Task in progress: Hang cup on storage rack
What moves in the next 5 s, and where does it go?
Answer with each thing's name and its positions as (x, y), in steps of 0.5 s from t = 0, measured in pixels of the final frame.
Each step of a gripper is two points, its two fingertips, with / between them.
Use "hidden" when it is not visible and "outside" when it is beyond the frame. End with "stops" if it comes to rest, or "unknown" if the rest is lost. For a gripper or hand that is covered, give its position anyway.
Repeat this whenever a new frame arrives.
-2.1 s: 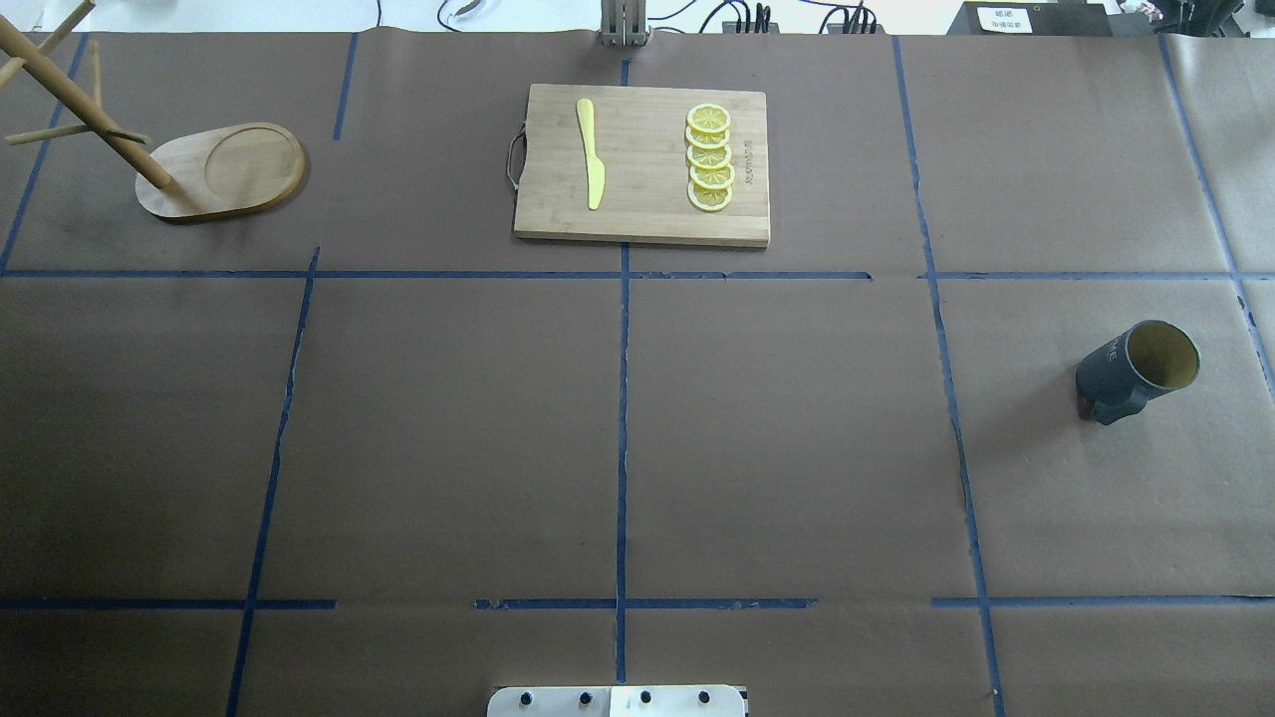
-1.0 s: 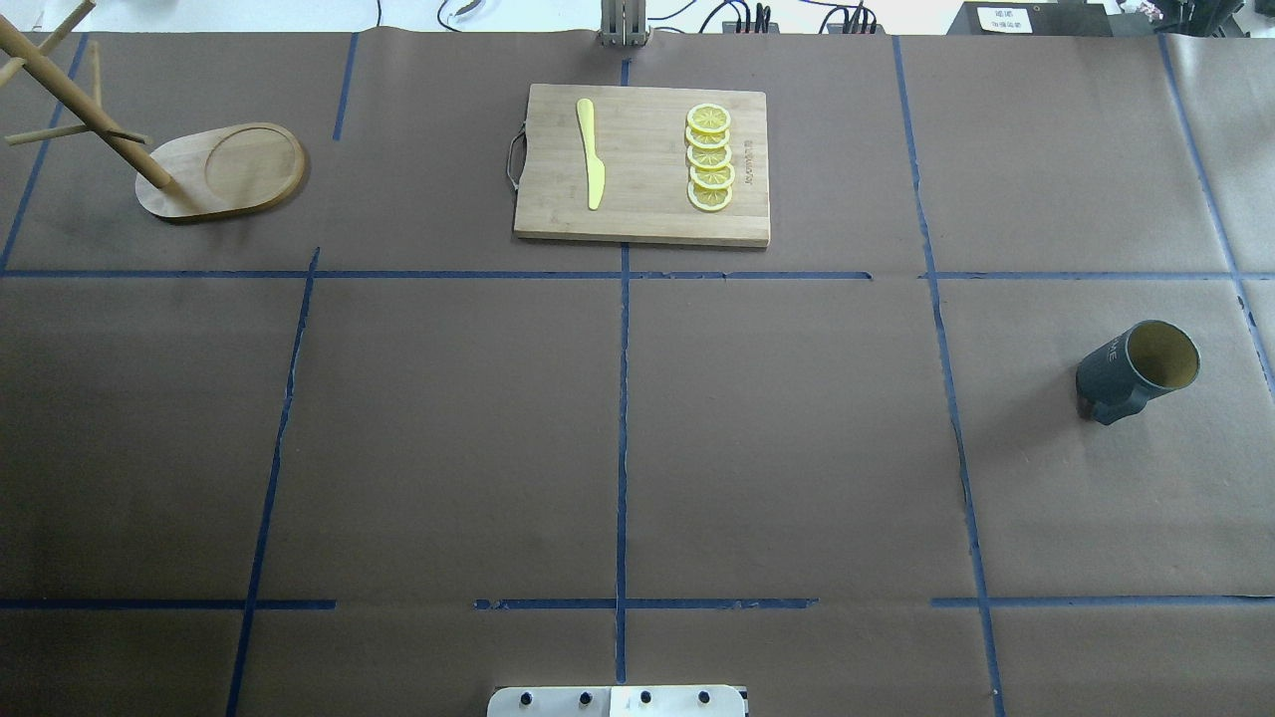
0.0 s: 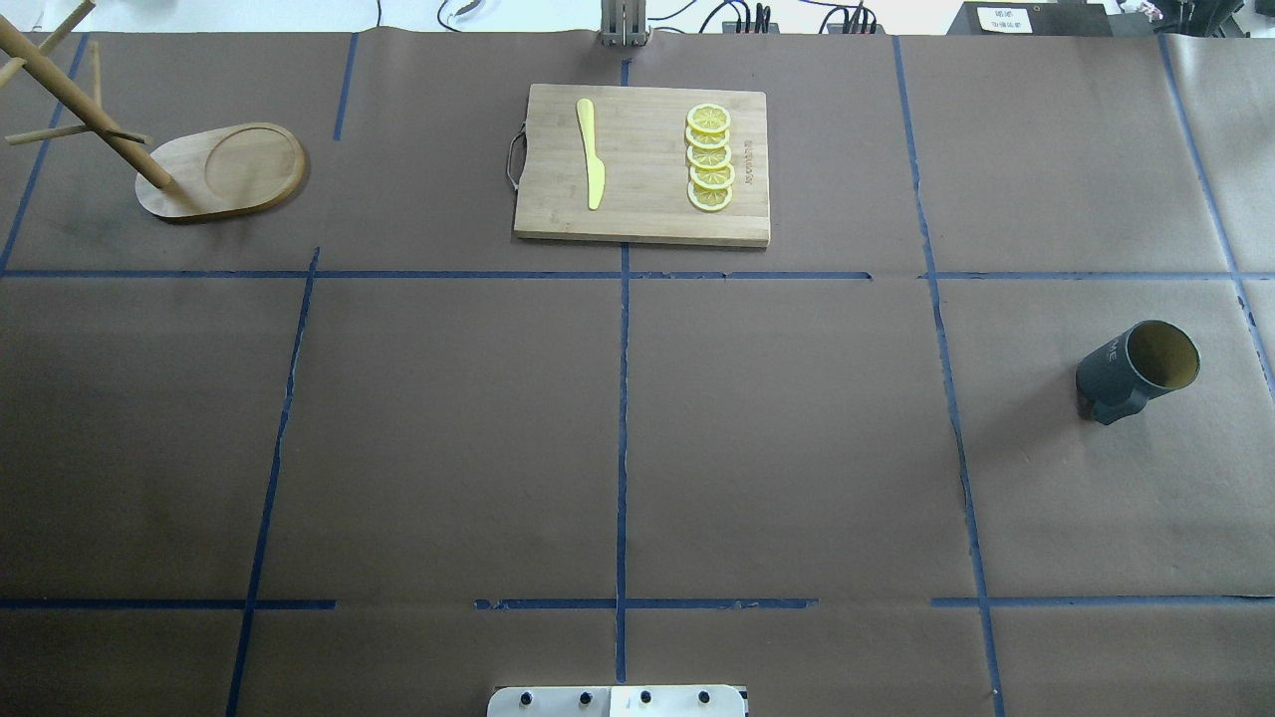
dark teal cup: (1136, 370) (1136, 370) (1136, 370) (1135, 369) (1129, 360) (1105, 334) (941, 286) (715, 318) (606, 339) (609, 347) (614, 351)
robot's right gripper: outside (1206, 320)/outside (1158, 334)/(1230, 334) (1155, 346)/(1214, 346) (1172, 353)/(1178, 353) (1159, 330)/(1163, 330) (989, 276)/(993, 277) (754, 316)/(758, 317) (646, 339)/(650, 340) (647, 346)/(650, 347) (632, 339)/(669, 353)

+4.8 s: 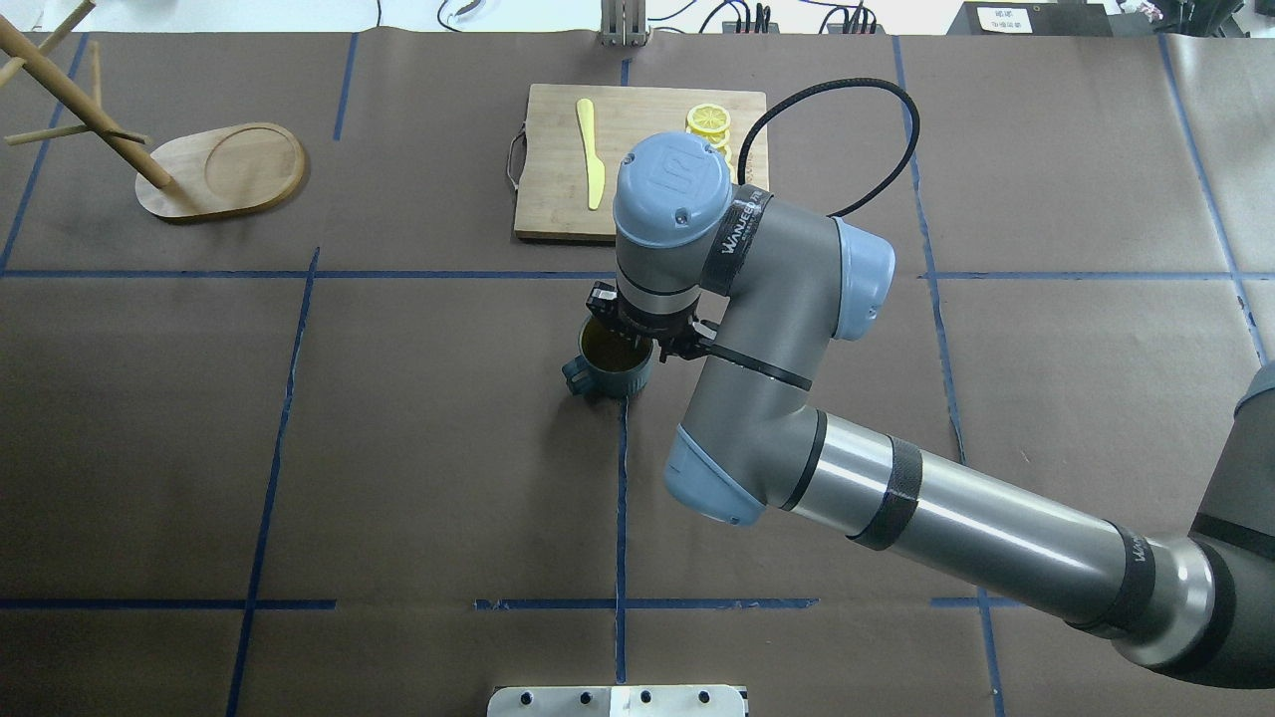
robot's left gripper: outside outside outside/(64, 293) (204, 305)/(268, 349) (382, 300)/(426, 353) (454, 288)/(490, 340) (505, 332)/(543, 389) (530, 368)/(566, 426) (556, 375)/(594, 434) (553, 368)/(589, 422) (555, 364)/(589, 417)
robot's right gripper: (644, 345)/(660, 351) (617, 315)/(687, 342) (679, 272)/(757, 302) (791, 229)/(873, 251) (892, 206)/(976, 218) (953, 193)/(1037, 201) (959, 190)/(1044, 198) stops

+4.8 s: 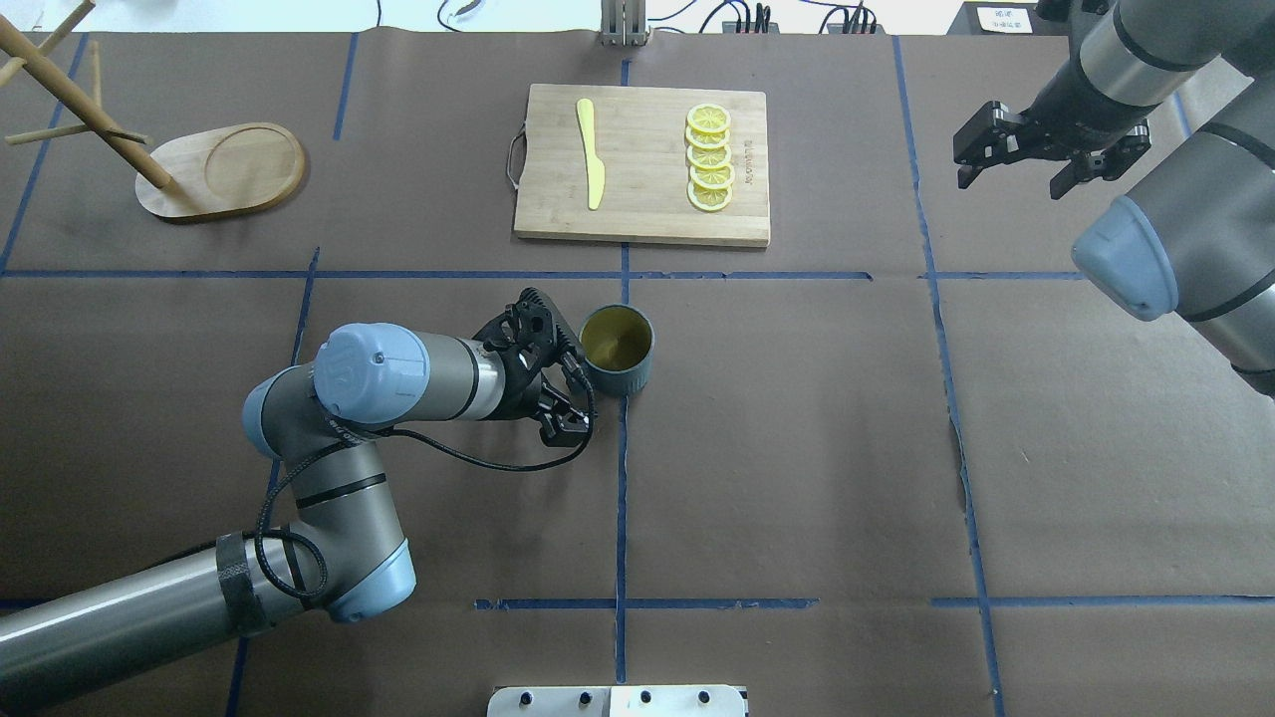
dark teal cup: (614, 351) (614, 351) (614, 350) (608, 331) (588, 272) (498, 142) (385, 38) hidden hidden hidden hidden
robot's left gripper: (554, 365)/(589, 418) (558, 363)/(592, 415) (562, 365)/(594, 409) (576, 370)/(586, 381) (561, 321)/(572, 329) (484, 191)/(497, 190) (386, 92)/(396, 80) (297, 28)/(300, 8) outside outside outside

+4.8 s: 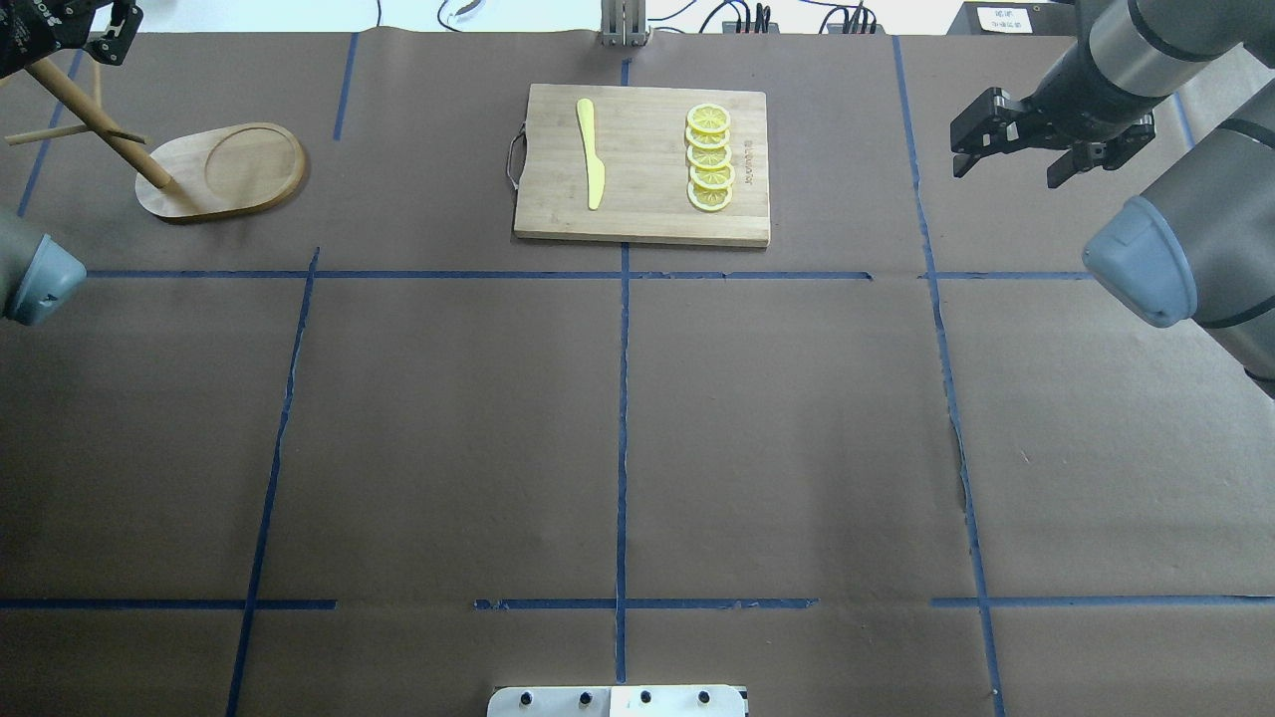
robot's left gripper: outside outside outside outside outside outside outside (134, 1)/outside (130, 11)/outside stops

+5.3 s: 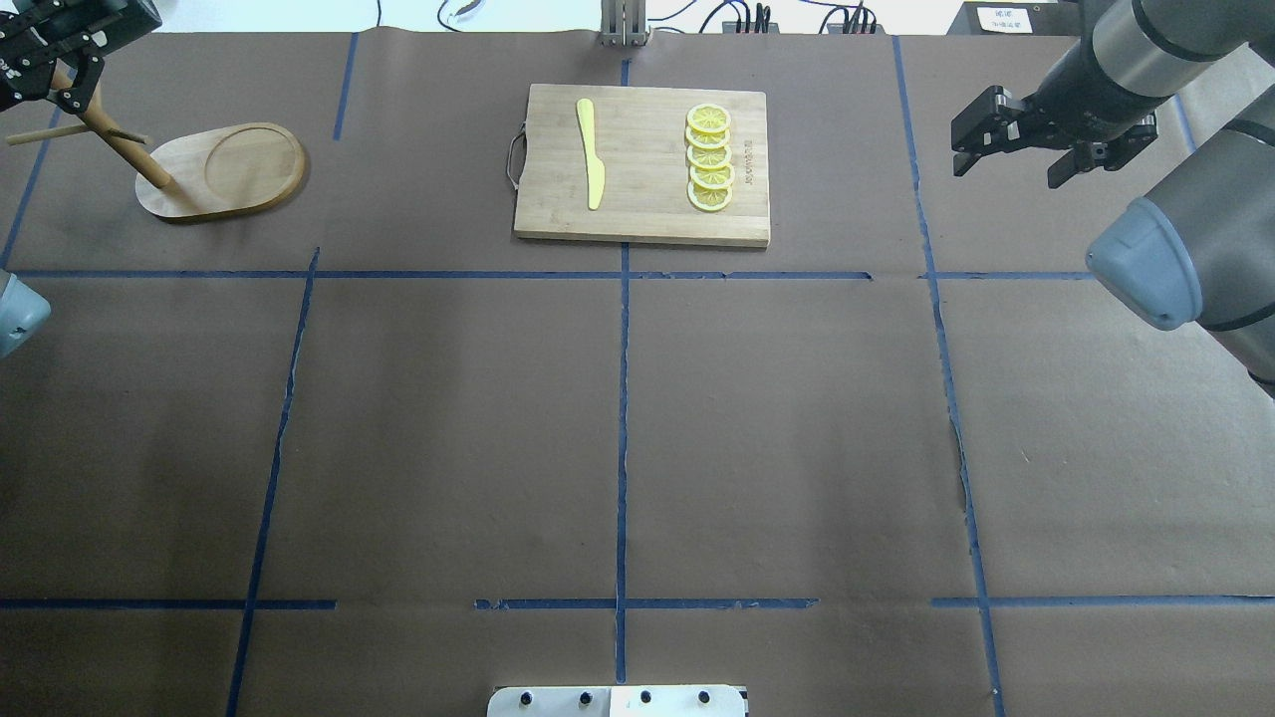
robot's left gripper: (121, 18)/outside (120, 25)/(104, 5) (118, 32)/(103, 12) (122, 44)/(96, 10) (125, 68)/outside (67, 64)/outside outside outside outside outside outside
robot's right gripper: (959, 170)/(1046, 180) (958, 169)/(1045, 180) (958, 169)/(1045, 179) (958, 169)/(1045, 179) (958, 169)/(1045, 180) (978, 170)/(1066, 181) (1008, 182)/(1096, 194) (1068, 191)/(1158, 197) (1145, 197)/(1236, 195) (1246, 206)/outside outside

